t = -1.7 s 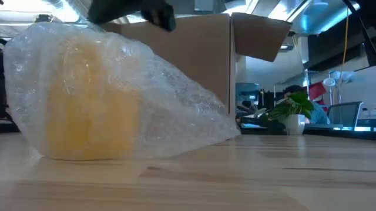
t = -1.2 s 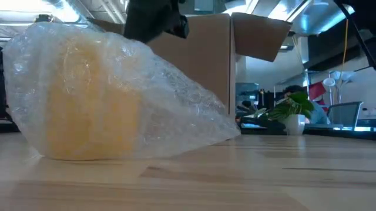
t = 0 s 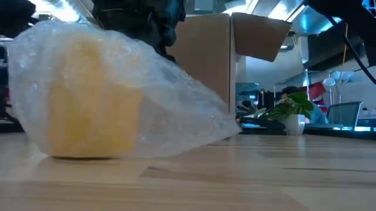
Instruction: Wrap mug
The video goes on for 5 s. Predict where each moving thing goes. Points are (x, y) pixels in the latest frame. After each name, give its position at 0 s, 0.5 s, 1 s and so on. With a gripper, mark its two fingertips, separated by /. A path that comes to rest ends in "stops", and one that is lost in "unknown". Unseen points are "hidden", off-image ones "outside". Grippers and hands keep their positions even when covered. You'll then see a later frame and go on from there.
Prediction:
yellow mug: (94, 96) (117, 94) (140, 54) hidden hidden hidden hidden (169, 3) hidden hidden hidden
bubble wrap: (112, 95) (135, 93) (164, 55) hidden hidden hidden hidden (177, 3) hidden hidden hidden
cardboard box: (179, 75) (179, 75) (179, 75) (179, 75) (179, 75) (179, 75) (179, 75) (182, 74) (191, 72) (199, 70) (204, 69)
left gripper: (35, 7)/(41, 21) (65, 21)/(64, 26) (73, 24)/(71, 27) (77, 23)/(75, 26) (81, 23)/(78, 26) (83, 23)/(81, 26) (84, 26)/(82, 29) (85, 28)/(83, 31) (85, 29)/(83, 32) stops
right gripper: (113, 60)/(123, 61) (129, 57)/(140, 59) (148, 15)/(158, 17) outside outside outside outside outside outside outside (201, 43)/(210, 45)

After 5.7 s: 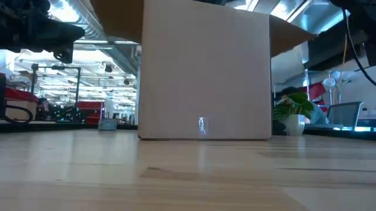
left gripper: (85, 32)/(83, 34) (85, 32)/(83, 34) (85, 32)/(83, 34) (85, 32)/(83, 34) (85, 32)/(83, 34) (89, 40)/(86, 42) (94, 54)/(92, 56) (96, 59)/(94, 62) stops
right gripper: (197, 19)/(209, 21) outside outside (273, 13)/(280, 2) (290, 66)/(297, 47) (299, 93)/(305, 77) (303, 102)/(307, 97) (302, 93)/(305, 92) (297, 71)/(299, 70) (295, 60)/(297, 58) (289, 66)/(292, 64)

